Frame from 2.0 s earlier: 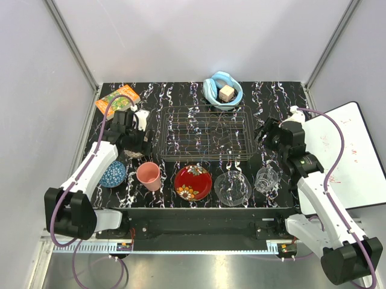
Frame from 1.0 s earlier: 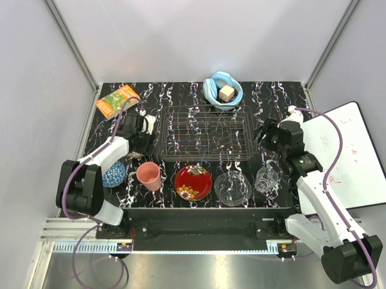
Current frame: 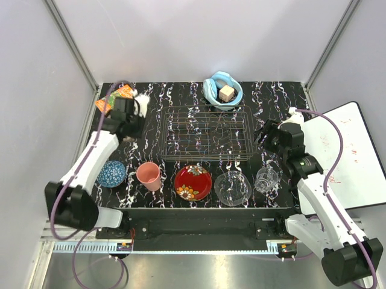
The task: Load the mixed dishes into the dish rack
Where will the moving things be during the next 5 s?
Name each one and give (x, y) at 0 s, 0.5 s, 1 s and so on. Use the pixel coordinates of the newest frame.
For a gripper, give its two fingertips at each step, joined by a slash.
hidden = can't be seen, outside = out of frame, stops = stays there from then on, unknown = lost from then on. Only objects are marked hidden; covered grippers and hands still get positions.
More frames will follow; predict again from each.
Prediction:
brown patterned bowl: (127, 131) (177, 118) (219, 115) (236, 114) (241, 118) (242, 123) (239, 123) stops
robot's left gripper: (141, 132)/(141, 132) (177, 112)/(177, 112) (229, 114)/(229, 114) (240, 104)/(240, 104) (244, 112)/(244, 112) (246, 119)/(246, 119) (241, 116)/(242, 116) (240, 121)/(246, 115) (220, 111)/(233, 113) (115, 121)/(136, 127) (111, 161)/(128, 169)
robot's right gripper: (254, 133)/(267, 138) (262, 130)/(275, 135) (263, 134)/(277, 139) (261, 134)/(273, 139) (256, 137)/(268, 142) (253, 140)/(265, 145) (252, 141)/(264, 146) (251, 141)/(263, 146) (251, 142)/(264, 147) (254, 148)/(268, 153) (255, 150)/(269, 155)

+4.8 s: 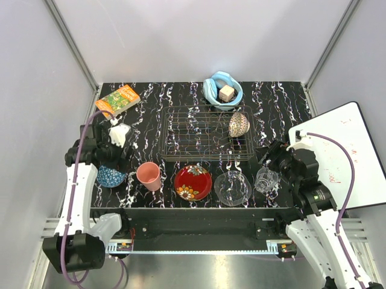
blue and red patterned bowl: (112, 174) (112, 174) (110, 173) (105, 150) (144, 138) (219, 139) (240, 135) (243, 136) (242, 141) stops
robot's left gripper: (113, 158)/(131, 166) (111, 170)/(126, 177) (115, 175)/(124, 179) (118, 172)/(119, 172) (155, 116)/(155, 116) (225, 145)/(225, 145) (247, 126)/(247, 126) (246, 130)/(246, 130) (246, 139)/(246, 139) (239, 147)/(248, 140) (230, 138)/(241, 137)
robot's right gripper: (254, 149)/(268, 155) (255, 150)/(269, 155) (255, 150)/(269, 155) (256, 150)/(269, 155) (256, 149)/(270, 154) (264, 146)/(277, 152) (265, 148)/(279, 154) (264, 148)/(278, 154) (265, 148)/(279, 154) (264, 148)/(277, 155) (261, 148)/(274, 155)

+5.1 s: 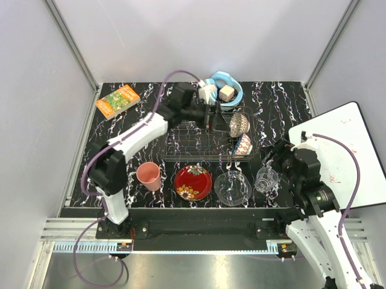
red floral plate: (193, 183) (193, 183) (193, 183) (193, 183) (193, 183) (193, 183) (193, 183) (193, 183) (190, 184) (186, 184) (185, 186)
robot's left gripper: (218, 128)/(230, 130) (141, 121)/(160, 135) (146, 149)/(158, 163) (153, 147)/(165, 161) (151, 146)/(164, 160) (151, 146)/(163, 160) (150, 147)/(163, 160) stops
robot's right gripper: (259, 148)/(273, 155) (249, 154)/(263, 159) (227, 169)/(240, 170) (208, 177)/(222, 176) (199, 172)/(212, 170) (195, 174)/(208, 172) (197, 179)/(211, 177) (201, 180)/(216, 178) (199, 183)/(212, 181) (199, 189)/(208, 188) (200, 187)/(200, 187)

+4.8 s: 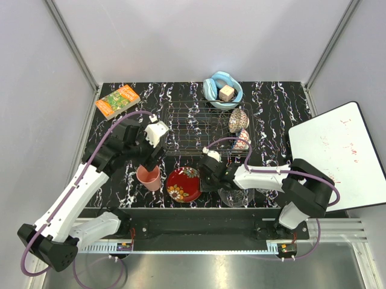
red floral plate: (185, 185) (185, 189) (187, 190) (189, 185) (193, 183) (196, 190) (198, 192) (198, 194) (198, 197) stops
robot's left gripper: (148, 147)/(161, 161) (147, 147)/(160, 162) (147, 148)/(159, 162) (146, 147)/(159, 162) (144, 147)/(158, 161) (147, 149)/(159, 163) (177, 175)/(182, 190) (181, 187)/(183, 202) (182, 185)/(183, 197) (183, 183)/(185, 196) (182, 180)/(183, 194)
robot's right gripper: (200, 189)/(204, 188) (201, 187)/(201, 187) (206, 187)/(206, 187) (201, 173)/(201, 173) (200, 164)/(200, 164) (200, 166)/(202, 165) (204, 176)/(216, 173) (207, 180)/(217, 178) (205, 183)/(215, 180) (206, 185)/(218, 182) (206, 185)/(217, 183)

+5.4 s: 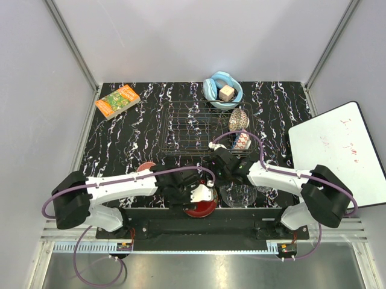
red floral plate: (199, 199) (199, 199) (199, 191) (199, 189) (198, 188) (195, 185) (195, 185) (192, 185) (195, 186) (197, 152) (197, 113)
robot's left gripper: (181, 195)/(180, 209) (185, 199)/(184, 212) (187, 195)/(186, 205) (182, 187)/(184, 199) (181, 187)/(183, 198) (181, 188)/(183, 198) (181, 188)/(183, 198) (181, 188)/(182, 198) (175, 168)/(180, 186) (137, 128)/(154, 146) (134, 146)/(151, 159)
robot's right gripper: (206, 185)/(217, 182) (206, 185)/(217, 183) (205, 179)/(216, 177) (207, 186)/(217, 184) (210, 189)/(221, 187) (210, 189)/(220, 188) (202, 188)/(212, 186) (200, 185)/(201, 184) (205, 187)/(205, 187) (204, 156)/(205, 156) (212, 109)/(212, 108)

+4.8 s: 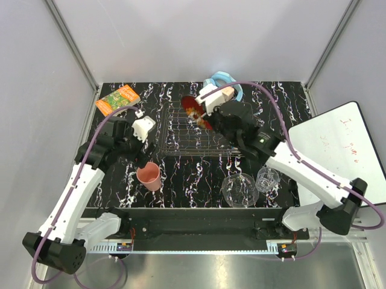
red floral plate: (197, 113) hidden hidden hidden hidden hidden hidden hidden (220, 119) stops
robot's left gripper: (134, 144)/(151, 158) (133, 145)/(150, 157) (135, 145)/(151, 156) (135, 146)/(152, 156) (137, 147)/(153, 157) (137, 147)/(153, 157) (137, 146)/(153, 157) (137, 146)/(153, 156) (137, 146)/(153, 157) (143, 145)/(158, 158) (142, 145)/(157, 158)
robot's right gripper: (211, 113)/(211, 112) (219, 106)/(219, 105) (219, 107)/(219, 107) (222, 113)/(222, 112) (220, 110)/(220, 109) (223, 110)/(223, 110) (223, 113)/(223, 113) (224, 117)/(226, 111) (224, 111)/(230, 105) (227, 161)/(229, 160) (229, 185)/(229, 185)

